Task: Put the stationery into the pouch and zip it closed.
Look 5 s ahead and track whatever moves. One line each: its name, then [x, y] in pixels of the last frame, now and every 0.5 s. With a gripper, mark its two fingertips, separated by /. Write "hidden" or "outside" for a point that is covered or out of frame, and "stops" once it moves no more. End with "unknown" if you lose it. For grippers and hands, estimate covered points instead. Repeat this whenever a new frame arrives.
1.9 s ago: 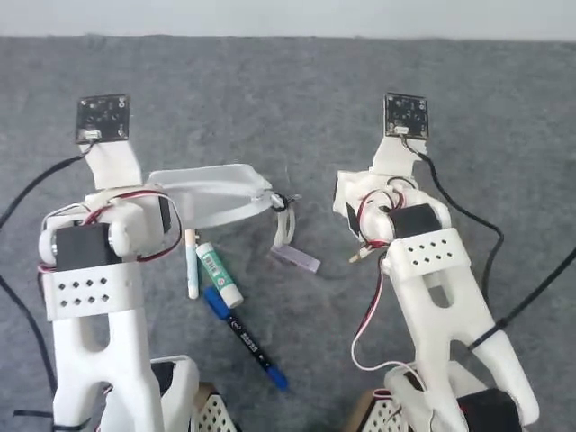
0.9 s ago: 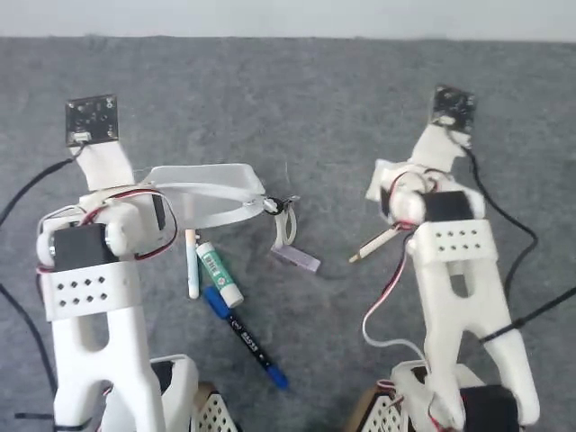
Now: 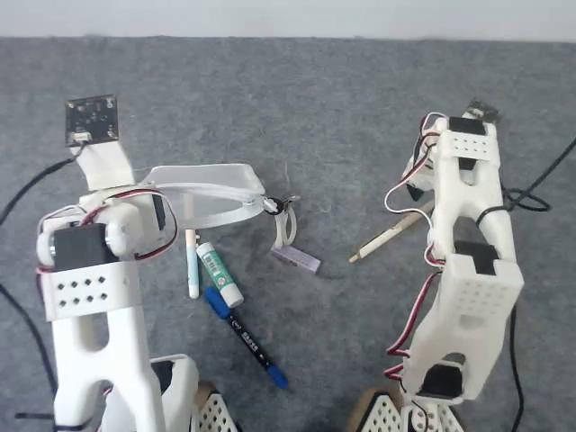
translucent zipper pouch: [199, 196] [199, 197] [199, 197] [199, 197] [199, 197] [196, 188] [211, 166] [218, 147] [212, 139] stops
beige pen: [401, 225] [401, 225] [394, 221] [387, 218] [386, 219] [376, 213] [367, 177] [350, 113] [301, 66] [271, 61] [266, 55]
left gripper: [144, 198]/[137, 198] [144, 200]/[137, 200] [144, 200]/[137, 200] [144, 200]/[137, 200] [144, 200]/[137, 200] [137, 187]/[130, 188] [152, 163]/[145, 163] [161, 142]/[154, 142] [157, 135]/[149, 136] stops
right gripper: [416, 200]/[445, 219] [419, 204]/[445, 220] [410, 198]/[432, 210] [401, 192]/[419, 200] [396, 179]/[413, 185] [383, 169]/[401, 173] [376, 123]/[398, 126] [362, 64]/[387, 67] [309, 20]/[336, 22] [275, 16]/[300, 16] [270, 18]/[296, 17]

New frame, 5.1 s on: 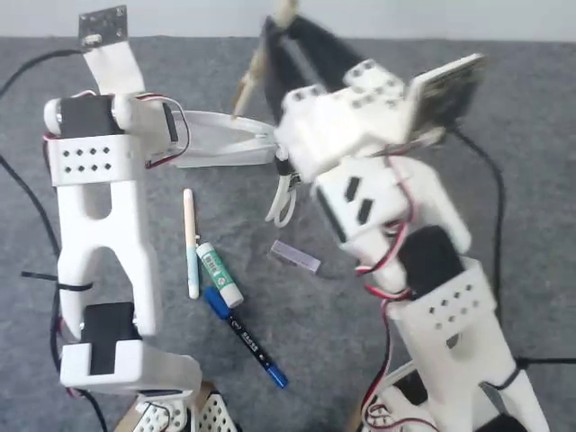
translucent zipper pouch: [212, 139] [209, 139] [209, 138] [209, 139] [194, 140] [163, 141] [148, 141] stops
beige pen: [265, 54] [223, 90] [215, 110] hidden hidden hidden hidden hidden hidden hidden hidden
left gripper: [157, 135]/[149, 136] [153, 135]/[146, 136] [153, 135]/[146, 136] [153, 135]/[146, 136] [137, 138]/[130, 139] [108, 139]/[101, 140] [93, 140]/[85, 142] [93, 140]/[85, 142] [93, 140]/[85, 142] [93, 140]/[86, 142] [97, 139]/[90, 140]
right gripper: [269, 18]/[295, 17] [216, 55]/[238, 47] [203, 82]/[220, 74] [211, 95]/[243, 70] [232, 121]/[267, 101] [260, 213]/[290, 192] [277, 258]/[302, 235] [283, 267]/[303, 246] [285, 265]/[298, 249] [273, 252]/[286, 236] [243, 200]/[260, 186]

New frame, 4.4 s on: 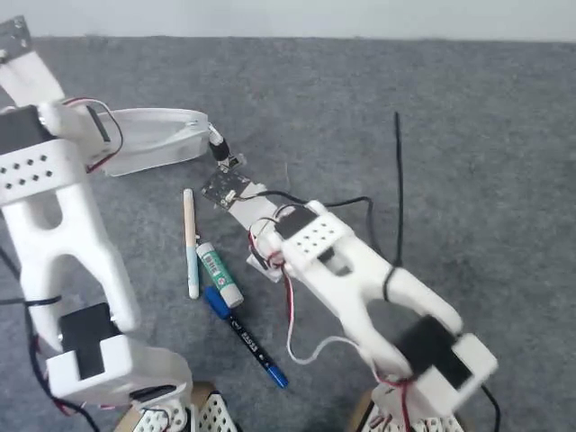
purple eraser: hidden hidden [225, 141] [188, 127] [156, 106] [144, 104] [150, 96] [170, 102] [184, 121] hidden [232, 257]
left gripper: [93, 140]/[85, 142] [96, 139]/[89, 141] [100, 137]/[93, 139] [102, 136]/[95, 138] [102, 136]/[95, 138] [102, 136]/[95, 138] [103, 136]/[95, 138] [104, 136]/[97, 138] [104, 137]/[97, 139] [99, 139]/[92, 141] [89, 142]/[82, 144]
right gripper: [279, 262]/[292, 246] [249, 211]/[265, 196] [220, 159]/[239, 146] [166, 122]/[188, 105] [137, 106]/[157, 88] [128, 106]/[147, 88] [137, 96]/[158, 83] [151, 90]/[178, 77] [156, 94]/[186, 76] [157, 90]/[181, 74] [157, 101]/[181, 85]

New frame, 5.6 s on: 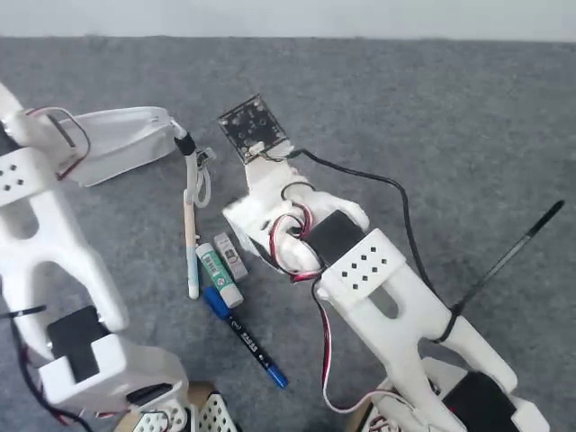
translucent zipper pouch: [116, 146] [110, 147] [110, 147] [110, 147] [114, 145] [125, 141] [140, 140] [155, 138] [167, 137] stops
purple eraser: [232, 257] hidden hidden hidden [243, 260] [245, 245] [217, 199] [189, 154] [167, 116] [167, 107] [167, 108]
left gripper: [64, 150]/[58, 153] [59, 153]/[52, 156] [59, 153]/[52, 156] [59, 153]/[52, 156] [63, 150]/[57, 153] [75, 144]/[68, 147] [89, 142]/[82, 145] [103, 141]/[96, 143] [114, 139]/[107, 141] stops
right gripper: [237, 212]/[265, 192] [228, 258]/[252, 239] [227, 268]/[250, 249] [230, 271]/[250, 255] [235, 268]/[253, 255] [239, 257]/[258, 246] [208, 209]/[230, 197] [176, 160]/[202, 147] [152, 118]/[179, 105] [153, 107]/[178, 94] [155, 111]/[182, 91]

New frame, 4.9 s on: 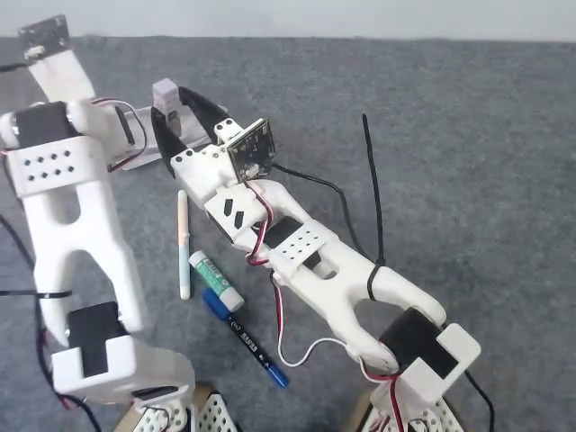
translucent zipper pouch: [167, 135] [163, 137] [159, 139] [155, 141] [117, 149] [92, 157] [89, 157] [88, 156] [93, 152] [127, 140] [150, 136]
green and white glue stick: [217, 281] [217, 281] [217, 281] [217, 281] [217, 281] [217, 281] [217, 281] [223, 282] [228, 283] [222, 278] [221, 232]
left gripper: [115, 139]/[108, 141] [110, 141]/[103, 143] [105, 142]/[98, 144] [100, 143]/[93, 145] [65, 153]/[59, 155] [41, 163]/[35, 166] [39, 164]/[32, 167] [38, 162]/[32, 166] [43, 157]/[37, 160] [75, 141]/[68, 144] [98, 135]/[91, 138]
right gripper: [152, 108]/[179, 88] [167, 122]/[194, 104] [182, 136]/[209, 121] [197, 150]/[224, 137] [200, 217]/[227, 200] [207, 278]/[230, 256] [210, 289]/[230, 267] [215, 288]/[231, 274] [220, 289]/[237, 276] [217, 288]/[235, 273] [212, 238]/[233, 224]

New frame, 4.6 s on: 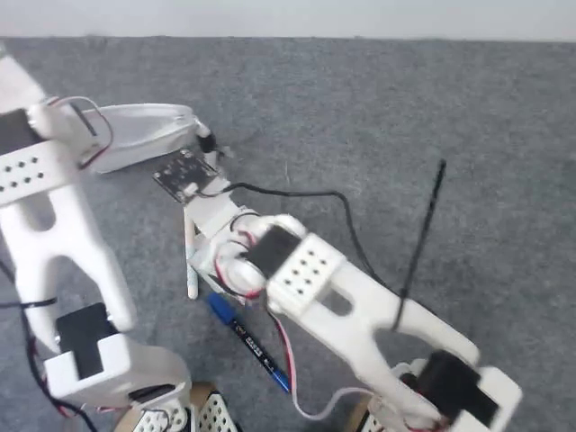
translucent zipper pouch: [135, 138] [154, 135] [173, 133] [188, 131] [188, 130] [188, 127] [188, 127] [184, 130] [156, 136] [129, 143] [106, 148]
green and white glue stick: [220, 277] [221, 221] [221, 165] [215, 112] [190, 81] [182, 89] [182, 99] hidden hidden hidden [97, 146]
left gripper: [83, 138]/[76, 140] [102, 134]/[95, 137] [121, 131]/[114, 133] [136, 129]/[129, 131] [136, 129]/[129, 131] [136, 129]/[129, 131] [137, 131]/[130, 133] [131, 133]/[124, 135] [105, 140]/[98, 142] [78, 147]/[72, 150] [56, 154]/[50, 156]
right gripper: [216, 287]/[234, 273] [211, 225]/[233, 211] [207, 164]/[233, 150] [197, 105]/[226, 92] [172, 72]/[200, 60] [165, 80]/[190, 67] [165, 91]/[188, 74] [169, 101]/[197, 77] [178, 151]/[204, 126] [187, 200]/[211, 174] [198, 255]/[220, 228]

